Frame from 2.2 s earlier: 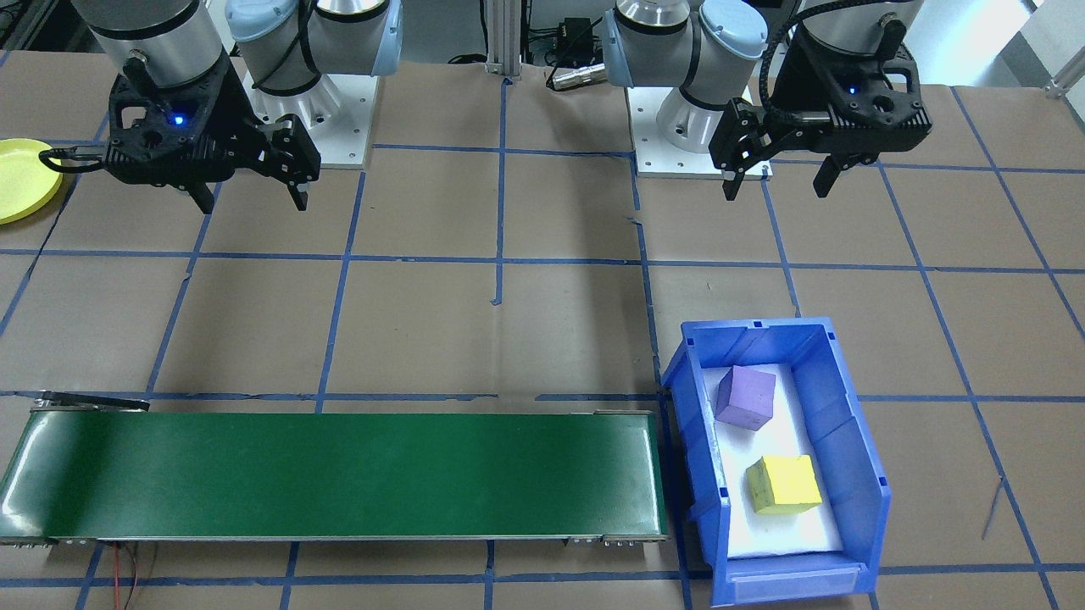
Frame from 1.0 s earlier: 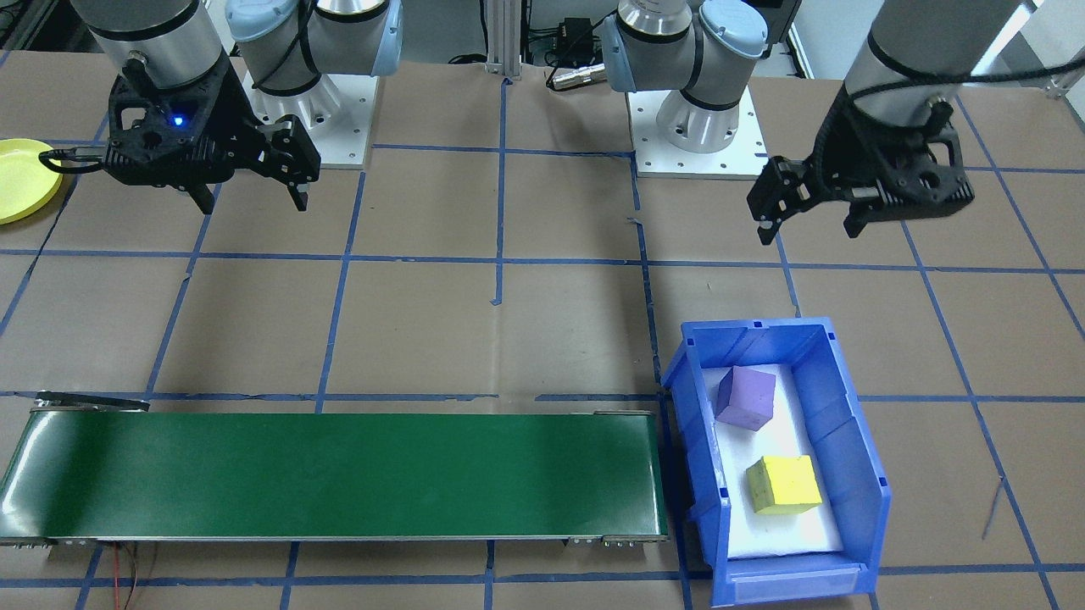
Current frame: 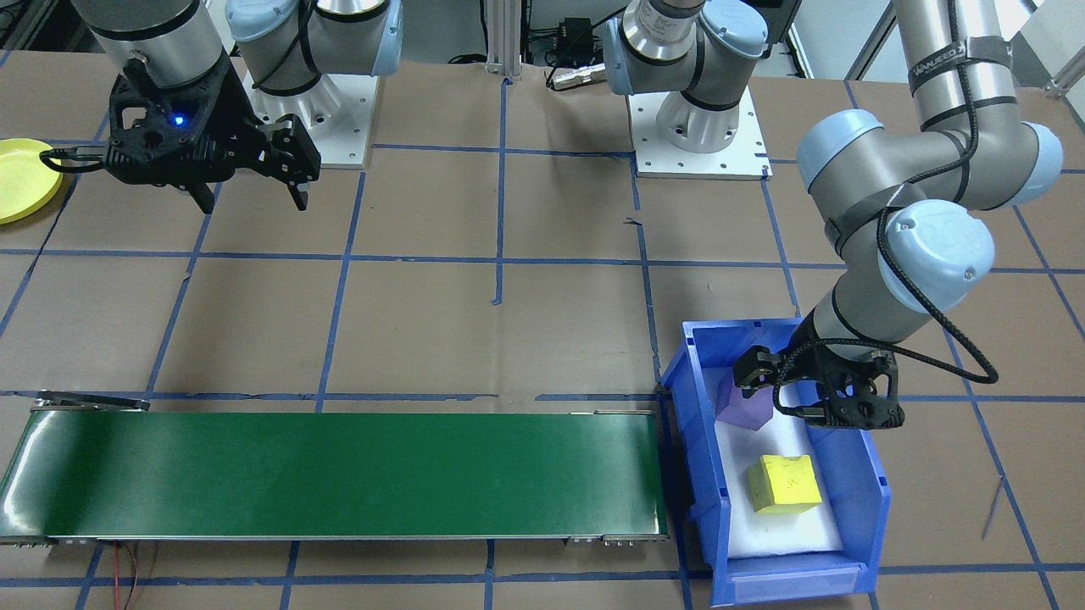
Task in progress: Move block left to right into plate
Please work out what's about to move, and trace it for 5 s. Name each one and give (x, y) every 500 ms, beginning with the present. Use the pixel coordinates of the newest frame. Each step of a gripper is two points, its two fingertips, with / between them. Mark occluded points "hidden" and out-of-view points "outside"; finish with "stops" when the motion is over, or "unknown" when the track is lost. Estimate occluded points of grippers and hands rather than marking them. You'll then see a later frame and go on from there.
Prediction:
purple cube: (746, 396) (746, 396) (754, 400) (778, 408) (802, 417) (723, 440) (648, 458) (604, 467) (575, 471) (547, 471) (519, 471)
right gripper: (744, 395)/(807, 393) (730, 392)/(788, 392) (728, 392)/(784, 393) (751, 398)/(810, 399) (773, 404)/(836, 404) (694, 426)/(756, 426) (619, 445)/(679, 445) (582, 448)/(644, 448) (601, 445)/(669, 445) (704, 469)/(772, 468) (768, 487)/(833, 485)

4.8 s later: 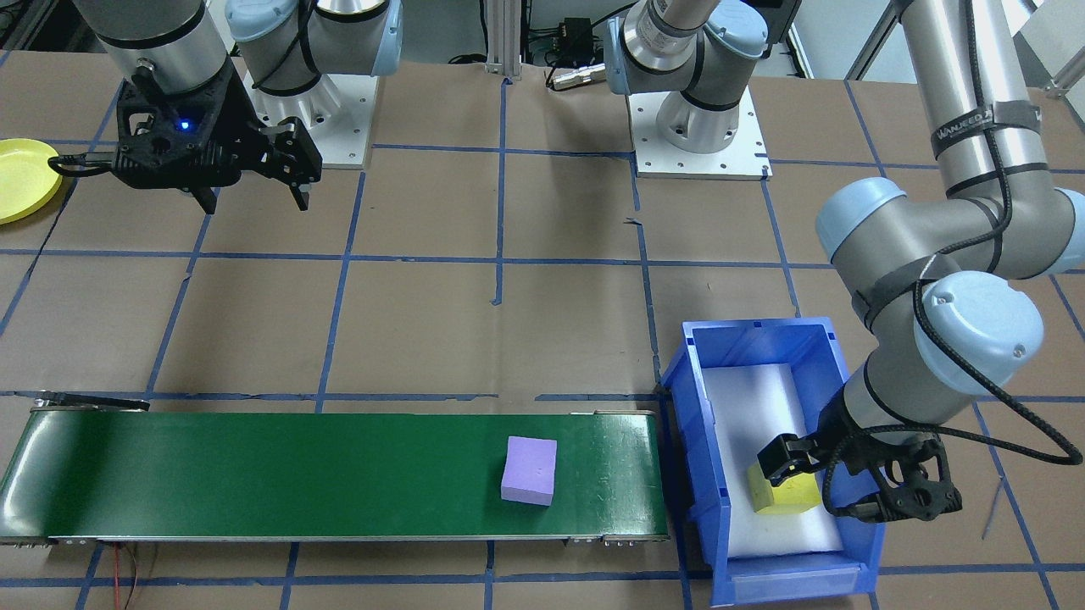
purple cube: (529, 471) (501, 471) (472, 471) (444, 471) (415, 471) (387, 471) (359, 471) (331, 471) (307, 471) (283, 471) (260, 470)
yellow cube: (783, 485) (783, 485) (772, 468) (754, 441) (736, 414) (702, 416) (656, 437) (614, 455) (603, 450) (587, 447) (565, 446)
left gripper: (209, 212)/(303, 208) (207, 213)/(302, 210) (208, 214)/(302, 210) (209, 214)/(304, 211) (210, 215)/(305, 212) (227, 270)/(302, 275) (256, 363)/(295, 382) (281, 448)/(290, 479) stops
right gripper: (771, 485)/(839, 483) (760, 491)/(822, 489) (746, 476)/(806, 474) (731, 449)/(790, 446) (715, 421)/(774, 418) (679, 422)/(739, 419) (629, 441)/(689, 439) (583, 458)/(644, 457) (582, 450)/(647, 448) (608, 417)/(677, 415) (667, 354)/(743, 351)

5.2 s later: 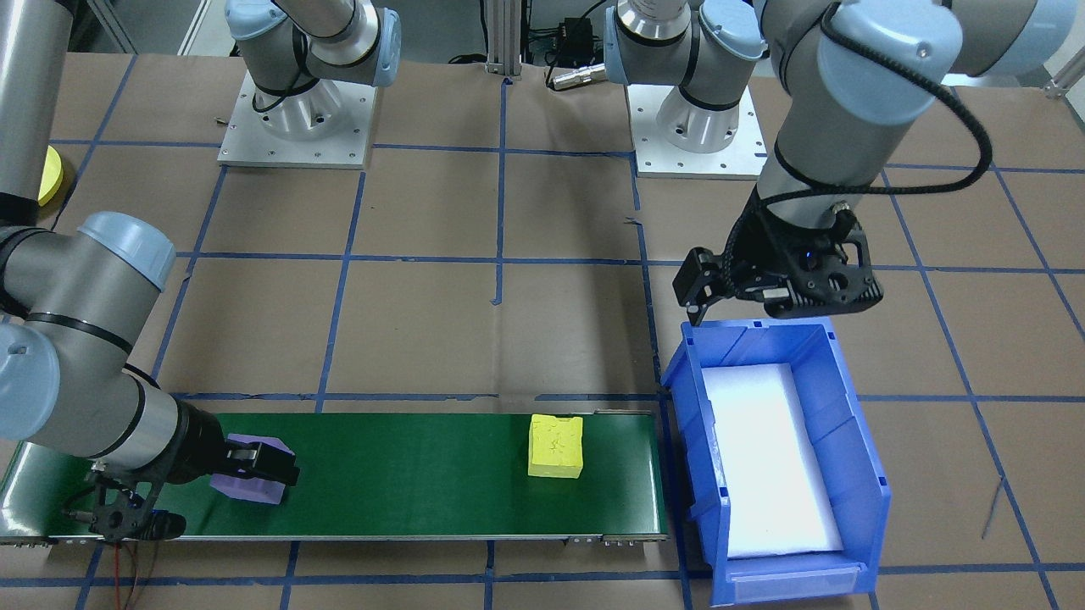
yellow cube: (554, 446) (524, 447) (493, 447) (466, 447) (439, 447) (413, 447) (384, 447) (357, 447) (330, 447) (302, 448) (280, 450)
left gripper: (283, 449)/(297, 480) outside outside outside outside outside (46, 385)/(120, 380) (114, 399)/(168, 403) (219, 421)/(240, 438) (256, 434)/(266, 453) (265, 439)/(276, 459)
right gripper: (695, 324)/(775, 320) (728, 278)/(814, 275) (758, 235)/(851, 233) (757, 225)/(849, 222) (755, 215)/(848, 212) (754, 205)/(846, 202) (751, 205)/(841, 203) stops

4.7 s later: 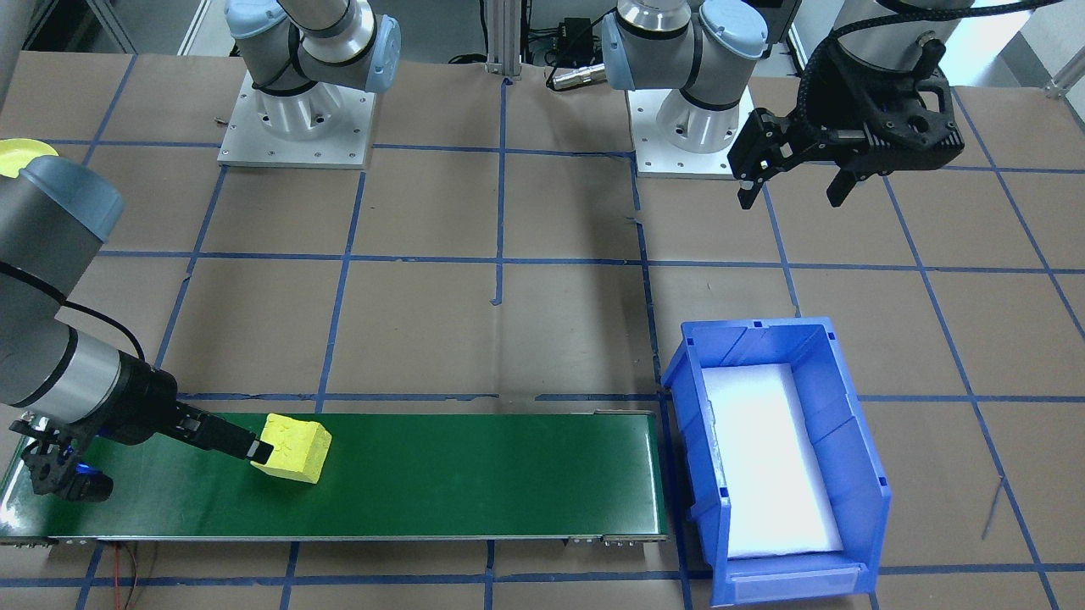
yellow cube: (292, 449) (273, 450) (253, 449) (210, 426) (127, 357) (26, 269) hidden hidden hidden (12, 176) (12, 176)
left gripper: (261, 437)/(270, 456) (268, 440)/(279, 460) (272, 440)/(285, 462) (234, 405)/(244, 427) (143, 334)/(152, 356) (29, 246)/(39, 267) outside outside outside outside outside

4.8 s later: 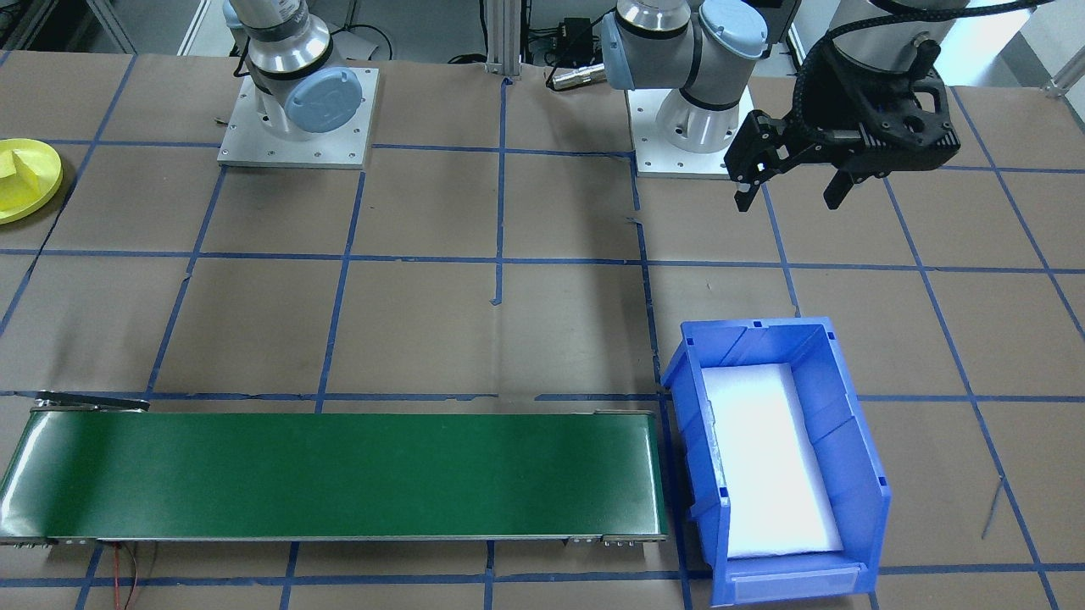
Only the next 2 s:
left gripper: outside outside (81, 191)/(175, 198) (141, 196)/(232, 205) (215, 201)/(304, 212)

